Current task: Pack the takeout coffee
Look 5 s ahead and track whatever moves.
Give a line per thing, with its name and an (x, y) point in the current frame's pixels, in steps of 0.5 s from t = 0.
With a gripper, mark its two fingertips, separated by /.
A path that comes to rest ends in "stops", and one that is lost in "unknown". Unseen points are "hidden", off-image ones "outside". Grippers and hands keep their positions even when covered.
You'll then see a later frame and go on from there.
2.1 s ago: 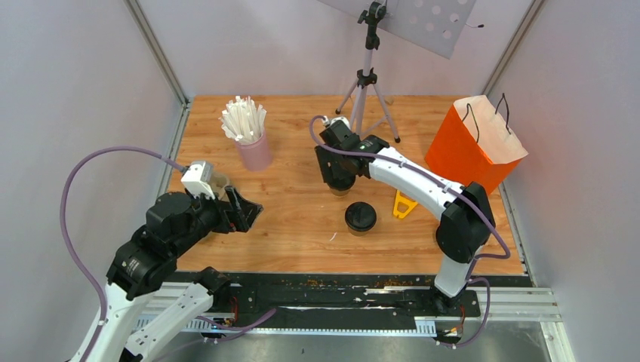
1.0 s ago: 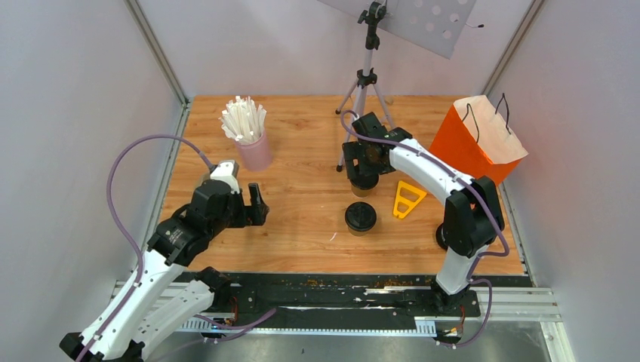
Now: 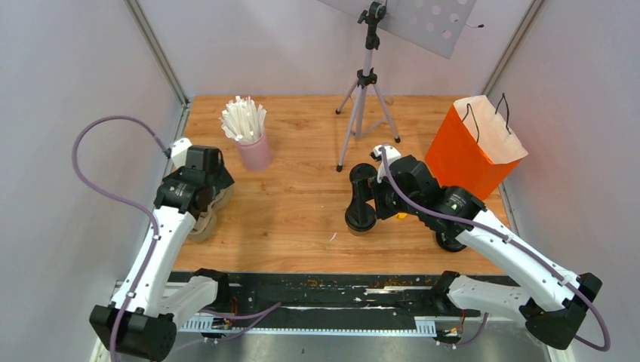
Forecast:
cardboard cup carrier: (207, 205) (207, 205) (207, 205) (207, 205) (206, 203) (203, 199) (200, 194) (200, 189) (207, 189) (213, 193) (217, 192)
robot's left gripper: (193, 196)/(220, 179) (186, 210)/(201, 191) (190, 213)/(206, 194) (193, 210)/(206, 195) (195, 208)/(204, 198) (192, 204)/(200, 195) (184, 195)/(193, 186) (185, 190)/(195, 181) (193, 194)/(204, 185) (204, 196)/(215, 189) (209, 192)/(220, 185)
robot's right gripper: (348, 211)/(376, 200) (342, 215)/(369, 203) (341, 216)/(367, 204) (340, 217)/(366, 204) (340, 217)/(367, 204) (340, 218)/(366, 206) (340, 218)/(366, 206) (348, 204)/(377, 192) (371, 173)/(407, 166) (439, 139)/(480, 140) (445, 136)/(482, 132)

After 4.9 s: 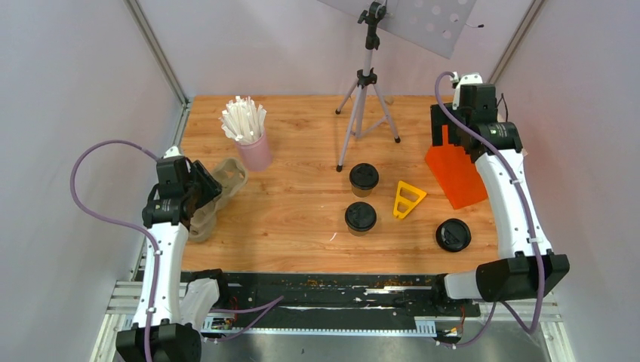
orange paper bag: (474, 152) (474, 152) (473, 153) (474, 155) (478, 160) (421, 152) (329, 167) (303, 188) (296, 196) (297, 194) (302, 203)
cardboard cup carrier: (217, 192) (218, 190) (218, 191) (218, 189) (217, 181) (216, 175) (211, 162) (210, 164) (210, 163) (208, 159) (213, 152)
robot's left gripper: (209, 193)/(219, 185) (210, 192)/(221, 185) (210, 193)/(221, 185) (210, 193)/(221, 185) (208, 182)/(219, 175) (210, 175)/(221, 170) (200, 164)/(213, 158) (198, 166)/(211, 160) (198, 166)/(211, 160) (197, 158)/(210, 154) (205, 151)/(217, 148)
robot's right gripper: (443, 136)/(480, 133) (458, 124)/(498, 119) (447, 126)/(480, 117) (454, 133)/(467, 130) (492, 114)/(494, 113) (404, 117)/(406, 115) (308, 166)/(308, 164) (285, 198)/(285, 196) (281, 209)/(279, 202) (279, 206)/(271, 186) (280, 197)/(275, 169)

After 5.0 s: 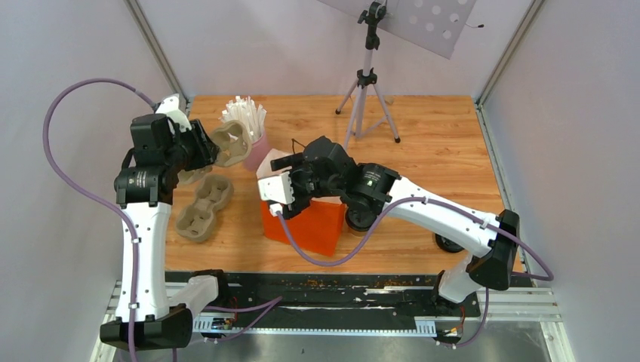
orange paper bag: (302, 204) (304, 211) stops
cardboard cup carrier: (213, 151) (217, 155) (222, 160) (229, 163) (243, 167) (251, 168) (260, 169) (269, 174) (279, 174) (281, 167) (282, 169)
robot's left gripper: (206, 151)/(218, 148) (208, 157)/(221, 154) (218, 157)/(230, 155) (223, 161)/(235, 159) (238, 167)/(249, 166) (258, 164)/(265, 163) (263, 165)/(269, 163) (268, 173)/(273, 171) (277, 173)/(282, 171) (280, 165)/(285, 163) (282, 169)/(287, 168)
robot's right gripper: (280, 196)/(275, 167) (282, 206)/(282, 173) (284, 205)/(290, 167) (302, 190)/(321, 164) (318, 186)/(338, 162) (313, 178)/(324, 156) (309, 177)/(315, 164) (310, 165)/(310, 164) stops

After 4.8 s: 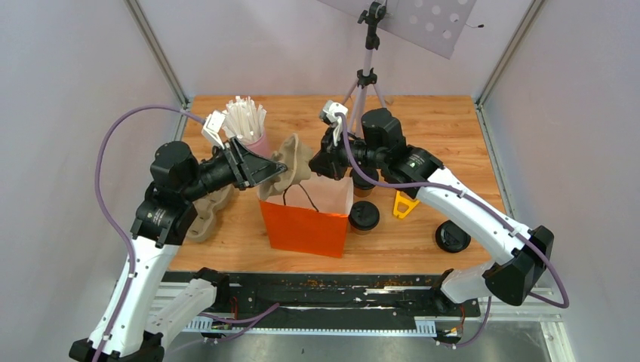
orange paper bag: (306, 214) (307, 214) (303, 213) (296, 210) (296, 210) (296, 210) (296, 210) (294, 210) (291, 209) (288, 207) (285, 206)
cardboard cup carrier: (281, 169) (285, 170) (288, 176) (283, 183) (282, 182) (282, 182) (282, 182) (281, 183) (279, 184) (276, 186) (274, 187)
robot's left gripper: (280, 167)/(285, 165) (284, 167)/(289, 166) (286, 173)/(292, 173) (278, 181)/(285, 182) (278, 179)/(285, 179) (278, 179)/(285, 179) (278, 179)/(285, 179) (276, 179)/(284, 179) (276, 179)/(284, 179) (275, 180)/(283, 179) (273, 185)/(283, 186)
robot's right gripper: (306, 166)/(307, 165) (306, 166)/(306, 165) (306, 165)/(306, 164) (306, 165)/(306, 164) (321, 164)/(333, 149) (314, 216)/(322, 191) (296, 219)/(303, 198) (301, 212)/(301, 211) (305, 228)/(305, 226) (304, 231)/(304, 229) (302, 221)/(302, 219)

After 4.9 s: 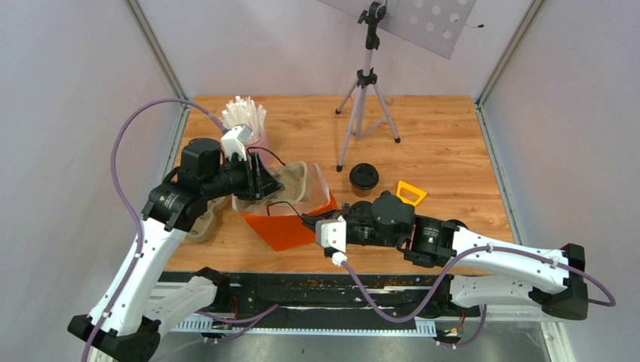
robot's left gripper: (273, 185)/(282, 186) (274, 185)/(286, 186) (280, 191)/(292, 191) (278, 187)/(295, 186) (263, 157)/(286, 157) (221, 181)/(255, 182) (232, 198)/(253, 199) (244, 195)/(245, 195) (248, 179)/(250, 180) (237, 174)/(260, 177) (222, 179)/(245, 177)
robot's right gripper: (302, 221)/(302, 220) (301, 217)/(301, 215) (299, 217)/(299, 215) (301, 218)/(301, 216) (299, 227)/(301, 206) (292, 223)/(306, 182) (321, 198)/(351, 174) (344, 200)/(376, 186) (339, 201)/(373, 189) (335, 184)/(358, 179) (322, 189)/(332, 187)

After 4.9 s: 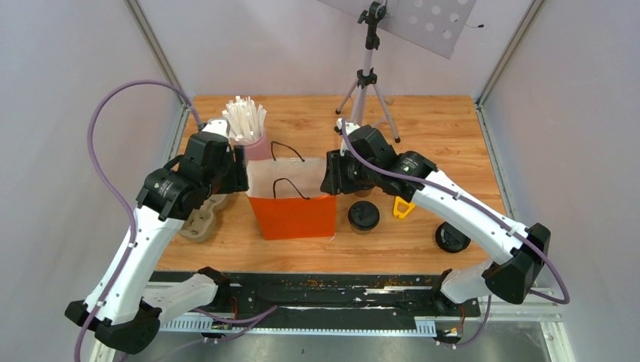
coffee cup with black lid: (364, 217) (364, 217) (364, 217) (364, 217) (364, 217) (364, 217) (364, 217) (363, 216) (363, 211) (364, 183) (356, 157)
robot's right gripper: (323, 187)/(332, 185) (312, 188)/(322, 186) (308, 194)/(322, 192) (341, 178)/(373, 170) (357, 211)/(385, 199) (353, 218)/(377, 203) (353, 221)/(375, 205) (353, 220)/(372, 205) (355, 218)/(374, 204) (355, 187)/(378, 173) (358, 151)/(383, 135)

